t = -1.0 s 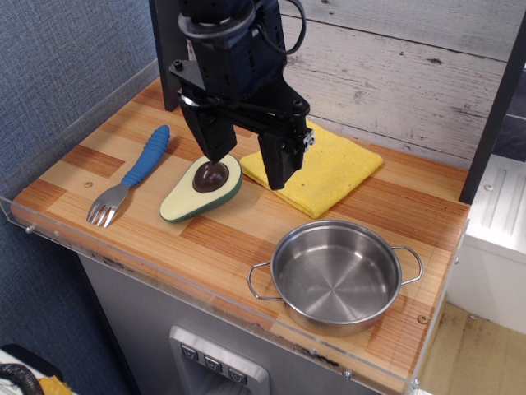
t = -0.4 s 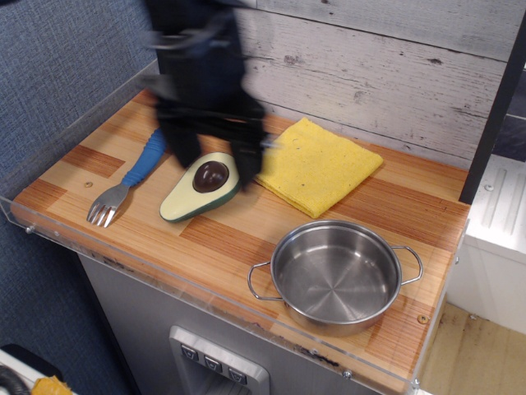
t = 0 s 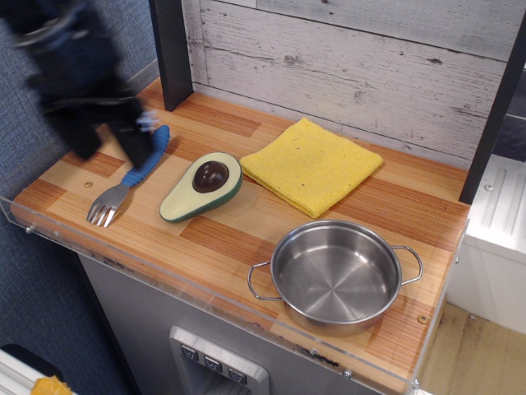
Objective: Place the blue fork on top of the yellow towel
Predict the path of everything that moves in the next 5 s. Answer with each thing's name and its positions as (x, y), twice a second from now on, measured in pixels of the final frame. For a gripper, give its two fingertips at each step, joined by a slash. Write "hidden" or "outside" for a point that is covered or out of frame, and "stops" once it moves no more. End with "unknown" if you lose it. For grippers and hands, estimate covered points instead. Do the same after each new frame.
blue-handled fork: (131, 176) (131, 176) (131, 176) (131, 176) (131, 176) (133, 176) (132, 177) (122, 166) (112, 156) (173, 134) (282, 129)
black robot gripper: (87, 156)/(141, 165) (58, 143)/(102, 153) (84, 163)/(133, 176) (71, 186)/(119, 201) (78, 193)/(126, 213) (91, 204)/(135, 223) (99, 207)/(122, 217) (87, 197)/(111, 206) (75, 187)/(100, 195) (138, 169)/(165, 176) (251, 163)/(276, 169)

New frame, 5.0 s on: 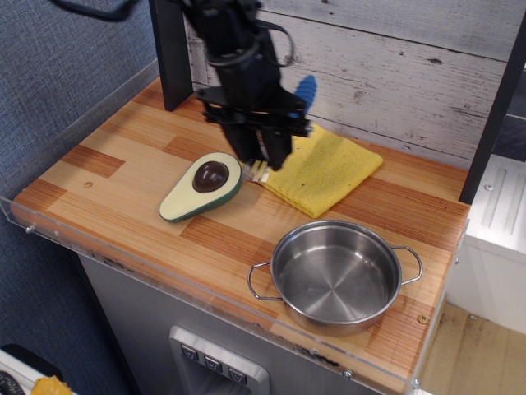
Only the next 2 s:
blue-handled fork: (282, 129) (310, 151) (305, 177) stops
black robot gripper: (251, 163)/(276, 169) (275, 175)/(308, 184) (255, 180)/(306, 190) (262, 165)/(326, 183) (267, 171)/(327, 194)

